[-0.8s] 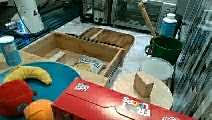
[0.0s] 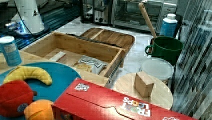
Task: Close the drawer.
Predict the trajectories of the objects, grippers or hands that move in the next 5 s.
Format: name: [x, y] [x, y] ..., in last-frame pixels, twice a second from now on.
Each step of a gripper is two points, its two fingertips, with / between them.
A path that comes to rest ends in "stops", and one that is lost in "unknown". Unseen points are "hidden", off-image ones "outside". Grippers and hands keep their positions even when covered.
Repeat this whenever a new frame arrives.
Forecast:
wooden drawer with black handle: [76, 58] [76, 58] [76, 58] [76, 58] [76, 58] [76, 58] [75, 58] [73, 59] [65, 66] [51, 76] [40, 84]
black robot gripper: outside outside outside outside [104, 27]/[105, 26] [99, 39]/[100, 39] [97, 43]/[98, 42] [96, 44]/[97, 43] [89, 50]/[91, 49] [78, 60]/[80, 59] [70, 68]/[72, 67]

